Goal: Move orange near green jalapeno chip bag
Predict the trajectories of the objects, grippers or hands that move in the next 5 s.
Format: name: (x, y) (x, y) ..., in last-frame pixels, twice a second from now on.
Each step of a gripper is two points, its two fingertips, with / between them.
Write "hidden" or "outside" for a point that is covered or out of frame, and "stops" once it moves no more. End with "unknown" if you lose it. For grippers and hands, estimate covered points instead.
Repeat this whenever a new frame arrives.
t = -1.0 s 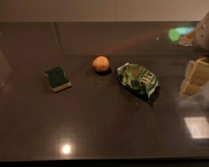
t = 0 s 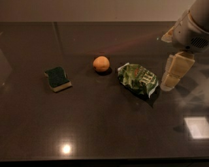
orange: (101, 64) (101, 64) (101, 64) (101, 64) (101, 64) (101, 64) (101, 64) (101, 64) (102, 63) (108, 57) (117, 50)
robot gripper: (166, 89)/(162, 39) (147, 83)/(146, 39) (130, 79)/(130, 40) (116, 77)/(117, 41) (107, 78)/(108, 44) (100, 79)/(102, 46) (99, 79)/(102, 47) (99, 75)/(100, 52) (99, 69)/(100, 56) (105, 64)/(106, 50) (114, 56)/(115, 42)

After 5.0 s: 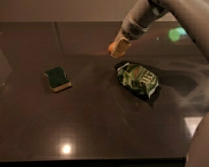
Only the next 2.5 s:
orange: (117, 50) (125, 49) (131, 52) (132, 54) stops
robot gripper: (114, 56)/(115, 42) (122, 55)/(123, 42) (128, 57)/(129, 45) (129, 60)/(131, 48) stops

